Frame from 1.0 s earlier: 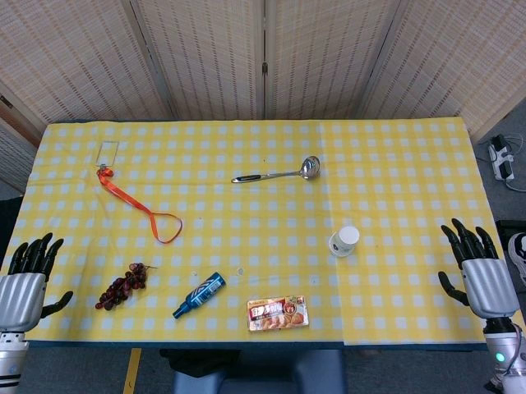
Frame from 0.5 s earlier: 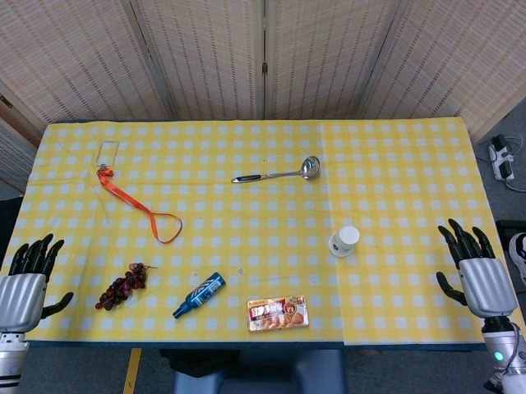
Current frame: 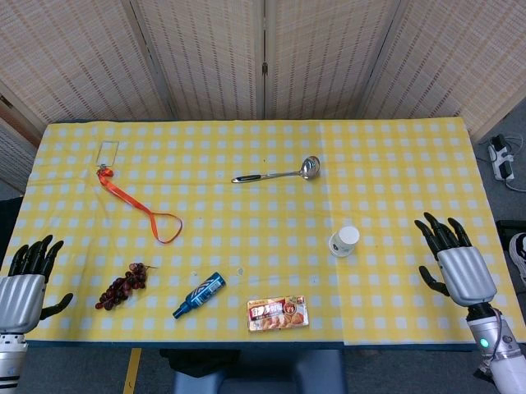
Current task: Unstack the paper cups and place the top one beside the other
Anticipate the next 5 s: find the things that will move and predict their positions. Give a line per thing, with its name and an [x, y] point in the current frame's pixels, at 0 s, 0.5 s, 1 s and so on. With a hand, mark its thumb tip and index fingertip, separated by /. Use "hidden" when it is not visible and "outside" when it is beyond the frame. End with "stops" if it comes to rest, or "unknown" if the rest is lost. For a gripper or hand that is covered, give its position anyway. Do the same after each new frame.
white paper cup: [344, 240] [344, 240] [344, 240] [344, 240] [344, 239] [344, 238] [345, 231] [330, 234] [315, 246] stops
right robot hand: [421, 268]/[416, 222] [391, 256]/[379, 213] [366, 250]/[351, 210] [354, 250]/[339, 217] [352, 249]/[340, 222] [351, 247]/[341, 224] [354, 240]/[344, 217] [341, 243]/[328, 219] [324, 252]/[311, 231] [323, 250]/[311, 231] [331, 245]/[317, 215]

